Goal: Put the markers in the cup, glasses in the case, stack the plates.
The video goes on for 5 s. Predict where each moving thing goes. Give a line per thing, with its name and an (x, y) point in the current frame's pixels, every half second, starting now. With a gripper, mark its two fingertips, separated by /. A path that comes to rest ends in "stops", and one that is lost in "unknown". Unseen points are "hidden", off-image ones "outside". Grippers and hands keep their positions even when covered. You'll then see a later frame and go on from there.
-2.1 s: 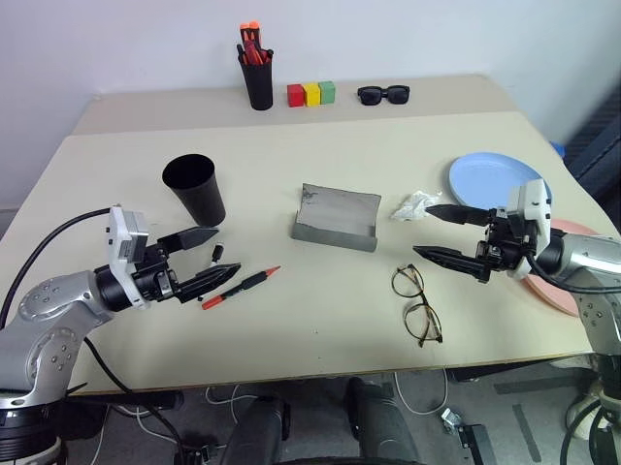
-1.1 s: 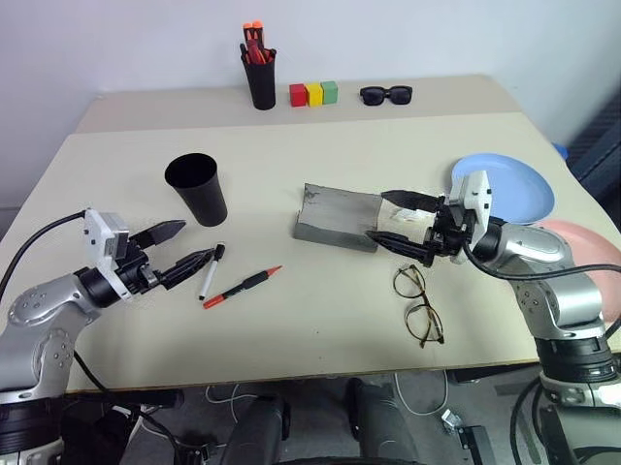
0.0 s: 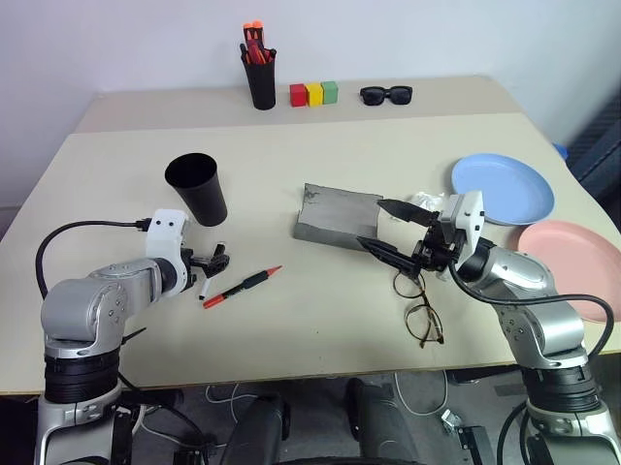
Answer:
white marker with black cap: (212, 271) (214, 264) (233, 210) (251, 156) (209, 121) (177, 128) hidden hidden hidden hidden hidden
red and black pen: (242, 287) (242, 287) (242, 287) (242, 287) (242, 287) (242, 287) (242, 287) (242, 287) (243, 289) (249, 278) (250, 193)
left gripper: (197, 258)/(228, 258) (224, 241)/(246, 241) (244, 183)/(258, 185) (264, 124)/(270, 128) (211, 88)/(218, 91) (169, 94)/(177, 95) (160, 105)/(205, 119) (241, 231)/(258, 268) (263, 269)/(273, 301) (274, 261)/(277, 267) (258, 155)/(262, 159)
right gripper: (376, 201)/(356, 238) (379, 200)/(358, 236) (386, 200)/(367, 234) (392, 200)/(376, 232) (392, 189)/(372, 222) (391, 186)/(370, 219) (390, 186)/(370, 220) (392, 211)/(376, 247) (396, 246)/(382, 282) (395, 233)/(379, 269) (393, 220)/(377, 255)

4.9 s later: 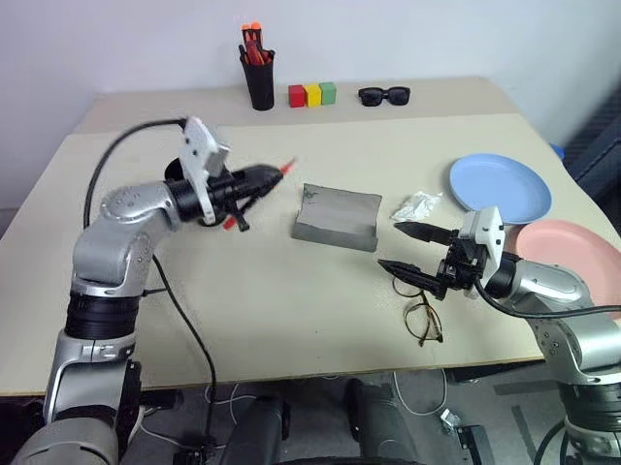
white marker with black cap: hidden (209, 189) (200, 194) stops
red and black pen: (259, 195) (212, 185) (190, 186) stops
gray glasses case: (338, 218) (338, 218) (338, 218) (338, 218) (338, 218) (340, 219) (326, 226) (313, 231) (317, 236) stops
left gripper: (279, 171)/(283, 175) (171, 92)/(177, 92) (147, 62)/(154, 60) (279, 150)/(297, 178) (336, 209)/(348, 244) (346, 237)/(351, 247) (332, 247)/(335, 253) (320, 251)/(324, 259) (322, 240)/(330, 262) (304, 206)/(314, 247) (261, 205)/(268, 242)
right gripper: (393, 225)/(377, 261) (393, 200)/(374, 234) (394, 187)/(373, 221) (408, 179)/(383, 209) (420, 180)/(391, 207) (423, 183)/(393, 210) (419, 185)/(390, 214) (413, 187)/(385, 217) (414, 193)/(388, 222) (424, 234)/(400, 260) (457, 273)/(428, 291)

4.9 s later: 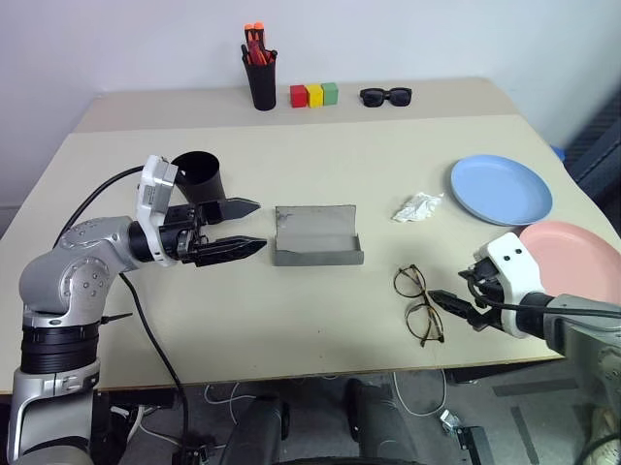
gray glasses case: (317, 236) (317, 236) (317, 236) (317, 236) (316, 236) (314, 238) (314, 240) (314, 240) (314, 240) (316, 244) (317, 250)
tortoiseshell eyeglasses: (418, 304) (422, 293) (426, 282) (362, 221) (321, 215) (315, 241) (314, 249) (314, 250) stops
left gripper: (261, 205)/(268, 242) (259, 205)/(267, 242) (257, 204)/(265, 241) (246, 212)/(256, 249) (237, 221)/(249, 258) (234, 222)/(246, 261) (232, 211)/(246, 248) (274, 185)/(279, 195) (294, 188)/(297, 191) (303, 204)/(306, 207) (305, 210)/(309, 218)
right gripper: (459, 273)/(428, 293) (447, 272)/(428, 284) (435, 271)/(429, 276) (366, 211)/(363, 215) (325, 207)/(322, 211) (317, 233)/(313, 238) (319, 218)/(308, 247) (343, 171)/(319, 202) (354, 167)/(327, 197) (359, 169)/(331, 201) (384, 177)/(353, 206)

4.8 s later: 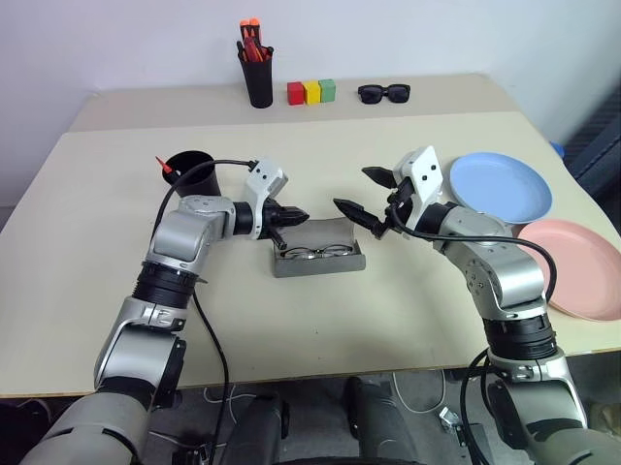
red and black pen: (189, 187) (189, 187) (189, 187) (189, 187) (189, 187) (189, 187) (187, 187) (182, 188) (180, 188) (176, 190) (170, 192)
gray glasses case: (317, 248) (318, 252) (318, 256) (318, 259) (318, 259) (318, 259) (318, 259) (318, 259) (315, 259) (311, 259) (307, 259)
pink plate: (575, 270) (575, 270) (575, 270) (572, 268) (566, 221) (559, 174) (523, 164) (499, 183) (498, 182) (494, 180) (486, 178)
crumpled white tissue: (416, 206) (416, 206) (416, 206) (416, 206) (416, 206) (416, 206) (415, 206) (412, 206) (406, 204) (421, 198) (470, 185)
left gripper: (307, 213)/(310, 217) (303, 205)/(308, 220) (299, 197)/(307, 224) (293, 188)/(301, 224) (290, 183)/(300, 219) (287, 177)/(299, 213) (286, 177)/(300, 213) (282, 174)/(299, 211) (284, 174)/(301, 211) (283, 174)/(299, 210) (276, 174)/(293, 209)
right gripper: (362, 169)/(333, 200) (417, 189)/(384, 215) (473, 210)/(435, 230) (531, 246)/(490, 260) (524, 211)/(498, 222) (517, 177)/(505, 184) (487, 160)/(472, 166) (466, 144)/(430, 156) (422, 185)/(403, 193) (433, 177)/(414, 182) (501, 126)/(459, 135)

